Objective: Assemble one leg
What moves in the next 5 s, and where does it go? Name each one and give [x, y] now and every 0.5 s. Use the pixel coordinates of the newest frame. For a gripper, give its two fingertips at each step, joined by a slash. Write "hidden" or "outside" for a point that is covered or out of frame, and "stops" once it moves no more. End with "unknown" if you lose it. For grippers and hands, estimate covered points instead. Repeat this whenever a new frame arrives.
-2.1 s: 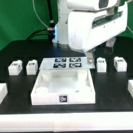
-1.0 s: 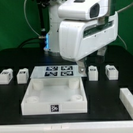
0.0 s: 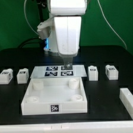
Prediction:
white square tabletop: [55, 95] [55, 95] [55, 95] [55, 95] [55, 95] [55, 95] [56, 95] [67, 98] [79, 101] [90, 104] [95, 106]
robot gripper: [68, 70]/[68, 59] [61, 72]/[61, 61] [53, 75]/[54, 64] [55, 84]/[56, 72] [56, 89]/[56, 77] [55, 86]/[55, 78] [56, 83]/[56, 81] [65, 86]/[65, 84] [75, 88]/[75, 86] [86, 91]/[85, 89] [91, 93]/[90, 91]

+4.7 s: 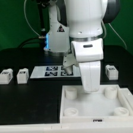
robot gripper: [90, 92]/[89, 90] [91, 93]/[91, 91] [92, 95]/[91, 91] [91, 98]/[89, 88] [90, 99]/[89, 85] [90, 88]/[94, 75] [94, 78]/[110, 68] [100, 73]/[124, 67] [102, 70]/[128, 68] [101, 68]/[127, 68] [102, 67]/[127, 68]

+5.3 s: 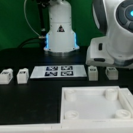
white tagged table leg: [112, 73] [112, 73] [112, 72] [113, 72] [113, 66] [115, 55] [119, 48] [125, 45] [126, 44] [129, 43] [132, 43]
robot gripper: [102, 67]/[127, 69] [101, 72]/[125, 73] [105, 72]/[120, 73] [108, 72]/[117, 73] [108, 66]/[118, 66] [110, 53]/[121, 52] [114, 42]/[126, 41] [119, 36]/[131, 35] [121, 33]/[132, 32] [124, 31]/[132, 30] [130, 28]/[132, 27]

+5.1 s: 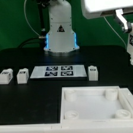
white tagged table leg: [132, 43] [127, 64] [127, 65] [128, 79] [128, 89] [125, 94] [125, 97] [125, 100] stops
robot gripper: [131, 28]/[132, 26] [121, 48]/[132, 47] [121, 49]/[132, 48] [122, 63]/[132, 62] [123, 74]/[132, 73] [120, 79]/[132, 78] [119, 83]/[132, 82] [118, 87]/[132, 85] [113, 88]/[132, 84] [113, 86]/[132, 82] [112, 81]/[132, 76]

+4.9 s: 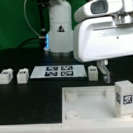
robot gripper: [113, 80]/[132, 75] [107, 85]/[132, 79] [107, 88]/[132, 82] [112, 89]/[132, 85] [116, 87]/[132, 87] [121, 85]/[132, 89] [123, 84]/[132, 92] [123, 83]/[132, 94] [116, 87]/[132, 92] [113, 92]/[132, 89] [114, 94]/[132, 90]

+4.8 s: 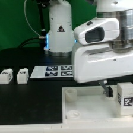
robot gripper: [112, 96]/[132, 89] [117, 92]/[132, 93] [116, 90]/[127, 95] [115, 89]/[127, 98] [112, 90]/[130, 96] [112, 93]/[132, 92] [118, 93]/[132, 91] [118, 91]/[132, 95] [121, 89]/[130, 98] [118, 88]/[132, 100] [116, 91]/[132, 96]

